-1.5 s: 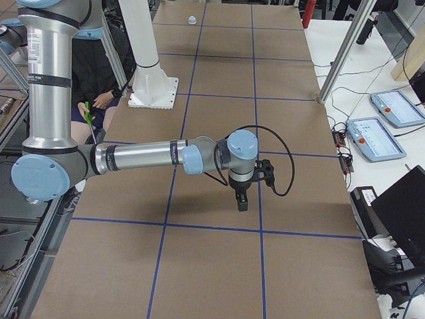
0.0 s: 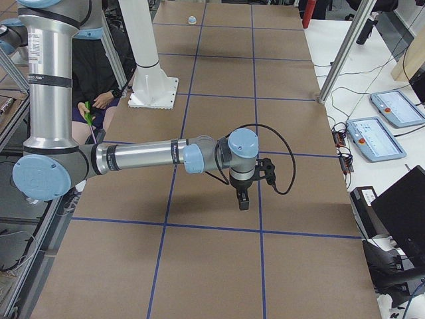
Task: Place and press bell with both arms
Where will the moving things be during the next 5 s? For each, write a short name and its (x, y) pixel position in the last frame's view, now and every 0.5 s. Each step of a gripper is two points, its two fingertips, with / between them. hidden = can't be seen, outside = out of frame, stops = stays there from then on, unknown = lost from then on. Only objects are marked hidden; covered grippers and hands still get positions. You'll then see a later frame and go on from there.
robot's left gripper: outside outside/(232, 5) (229, 9)/(225, 14) (211, 18)/(206, 23) (198, 21)/(194, 26) (194, 20)/(190, 25) (195, 22)/(191, 27) (194, 23)/(189, 28) stops

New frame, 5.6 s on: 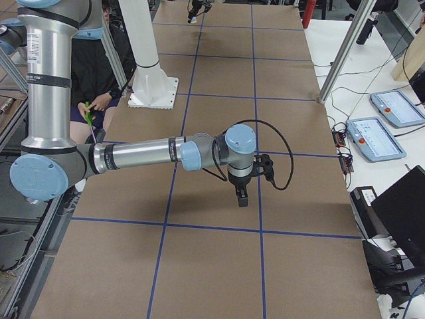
small blue and white bell: (193, 20) (208, 30) (223, 40) (235, 52) (241, 70) (247, 86) (247, 90) (248, 94) hidden hidden hidden
robot's left gripper: (192, 24)/(188, 27) (204, 32)/(201, 35) (220, 40)/(217, 44) (235, 54)/(234, 59) (243, 73)/(243, 79) (245, 86)/(246, 93) (244, 91)/(245, 98) (246, 91)/(247, 100) (251, 82)/(252, 91) (258, 54)/(257, 62) (254, 26)/(251, 33)
robot's right gripper: (237, 182)/(242, 204) (237, 182)/(242, 204) (237, 182)/(242, 203) (238, 180)/(243, 201) (239, 179)/(244, 201) (239, 179)/(244, 200) (239, 179)/(244, 200) (239, 178)/(244, 200) (243, 172)/(249, 193) (255, 147)/(262, 167) (257, 117)/(263, 134)

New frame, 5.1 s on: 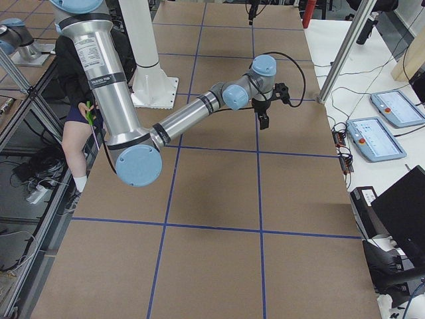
robot's left gripper: (253, 21)/(250, 28) outside/(242, 4) outside outside stops
robot's right gripper: (257, 113)/(262, 129) (248, 90)/(252, 103) (243, 78)/(246, 90) (245, 81)/(247, 89) (250, 86)/(250, 86) (251, 90)/(251, 90) (251, 91)/(251, 91) (250, 92)/(250, 92) (249, 93)/(249, 93) (250, 90)/(250, 90) (255, 86)/(255, 87)

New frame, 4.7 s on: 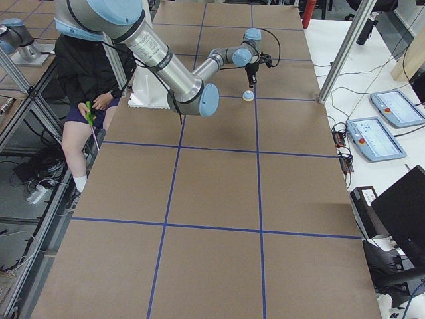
robot's right gripper: (251, 88)/(251, 88) (259, 85)/(260, 88) (271, 91)/(276, 102) (281, 118)/(287, 133) (269, 158)/(278, 177) (242, 188)/(247, 211) (239, 185)/(242, 208) stops

